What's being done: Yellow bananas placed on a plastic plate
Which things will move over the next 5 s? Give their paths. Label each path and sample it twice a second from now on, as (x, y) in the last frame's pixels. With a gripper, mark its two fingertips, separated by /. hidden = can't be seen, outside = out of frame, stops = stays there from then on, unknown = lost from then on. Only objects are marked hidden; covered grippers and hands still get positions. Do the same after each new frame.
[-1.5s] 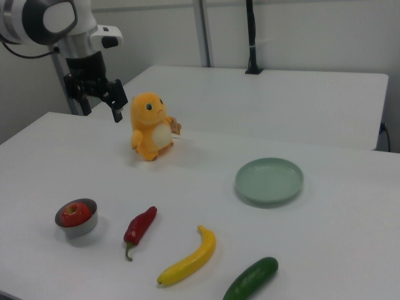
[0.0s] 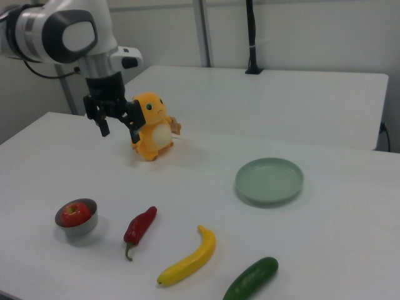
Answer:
yellow banana: (193, 261) (193, 261) (193, 261) (193, 261) (193, 261) (193, 261) (193, 261) (193, 261) (196, 244) (198, 226) (201, 207)
gripper: (135, 141)/(107, 136) (167, 166)/(139, 159) (193, 193)/(165, 184) (203, 225)/(175, 217) (210, 244)/(182, 235) (213, 255)/(187, 247) (209, 257)/(191, 252) (208, 259)/(192, 254) (205, 259)/(196, 257) (208, 251)/(200, 248) (214, 206)/(206, 202)

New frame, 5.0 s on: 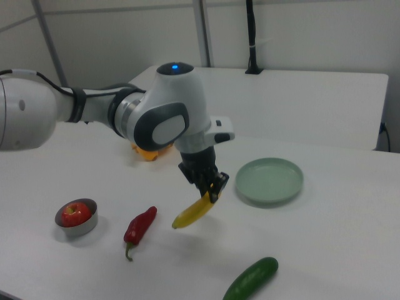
yellow banana: (201, 206) (238, 180) (268, 162) (272, 169) (273, 174) (274, 179) (276, 184) stops
gripper: (215, 201)/(207, 198) (248, 165)/(240, 161) (279, 158)/(272, 154) (280, 168)/(273, 163) (287, 171)/(269, 159) (289, 157)/(265, 142) (246, 129)/(220, 114) (164, 119)/(139, 104) (113, 111)/(85, 99) (126, 108)/(98, 99) (134, 110)/(104, 104)

